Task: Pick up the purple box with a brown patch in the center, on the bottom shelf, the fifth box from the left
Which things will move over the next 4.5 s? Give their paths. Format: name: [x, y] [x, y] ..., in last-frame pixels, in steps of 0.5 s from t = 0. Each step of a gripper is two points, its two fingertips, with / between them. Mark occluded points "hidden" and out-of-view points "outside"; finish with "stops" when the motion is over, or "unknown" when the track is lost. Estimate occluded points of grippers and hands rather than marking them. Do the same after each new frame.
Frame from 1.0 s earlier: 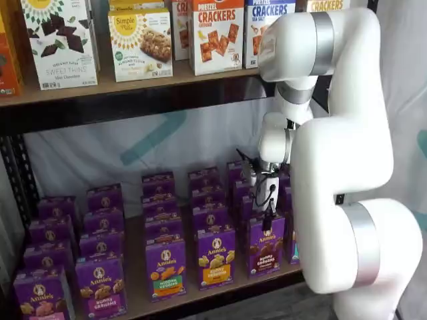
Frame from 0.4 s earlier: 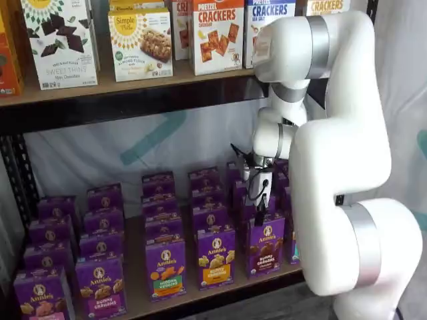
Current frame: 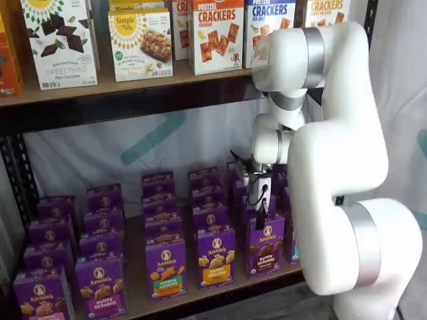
robot gripper: [260, 229]/[256, 216] [263, 235]/[258, 222] [264, 242]/[259, 229] [264, 243]/[259, 230] [263, 243]/[259, 232] [263, 241]/[260, 233] [262, 240]/[260, 234] [262, 240]/[260, 234] [262, 241]/[260, 235] [265, 245]/[263, 239]

